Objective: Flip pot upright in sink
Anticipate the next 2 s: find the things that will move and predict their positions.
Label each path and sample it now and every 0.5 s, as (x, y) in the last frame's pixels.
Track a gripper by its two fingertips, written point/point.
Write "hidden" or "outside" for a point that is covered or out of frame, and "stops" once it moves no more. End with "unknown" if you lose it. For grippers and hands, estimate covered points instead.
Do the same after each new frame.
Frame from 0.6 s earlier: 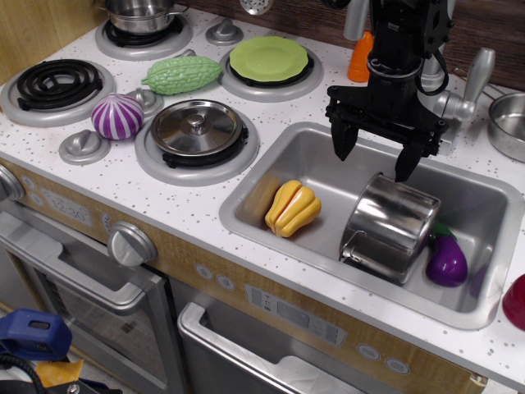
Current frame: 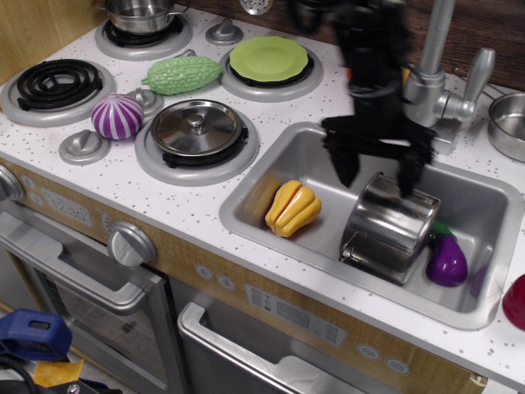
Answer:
steel pot: (389, 229) (389, 229) (392, 230) (409, 235) (395, 227)
black gripper: (346, 186)/(405, 198) (362, 197)/(417, 194) (370, 205)/(430, 196) (408, 216)/(456, 211) (418, 216)/(446, 222)

